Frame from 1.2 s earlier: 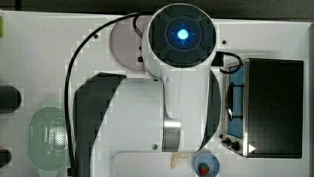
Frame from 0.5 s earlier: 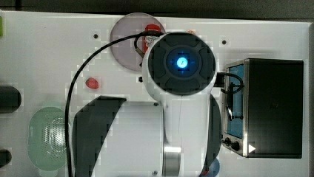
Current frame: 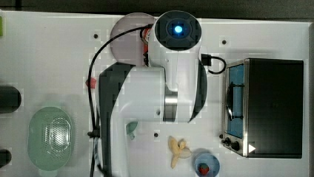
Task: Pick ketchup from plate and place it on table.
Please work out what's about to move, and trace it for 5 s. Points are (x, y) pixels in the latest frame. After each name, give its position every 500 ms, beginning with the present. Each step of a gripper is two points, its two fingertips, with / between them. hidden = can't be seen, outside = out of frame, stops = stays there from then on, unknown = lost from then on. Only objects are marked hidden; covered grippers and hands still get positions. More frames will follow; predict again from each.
red ketchup bottle: (152, 44) (152, 44) hidden hidden hidden hidden hidden hidden hidden (174, 79) (173, 89)
gripper: (174, 86)/(154, 66) (169, 80)/(150, 65) (165, 59)/(143, 52) (164, 59)/(144, 55) (162, 55)/(143, 53) (158, 47)/(143, 46) (157, 46)/(143, 45) (161, 53)/(144, 51) (177, 60)/(157, 56) (182, 90)/(165, 85) (174, 109)/(160, 105)

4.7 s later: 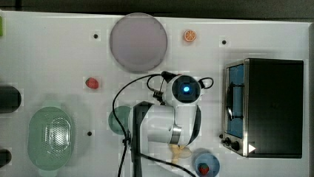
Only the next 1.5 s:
gripper: (179, 103)/(164, 98) (175, 108)/(160, 104) (177, 101)/(158, 94) (176, 93)/(154, 80)

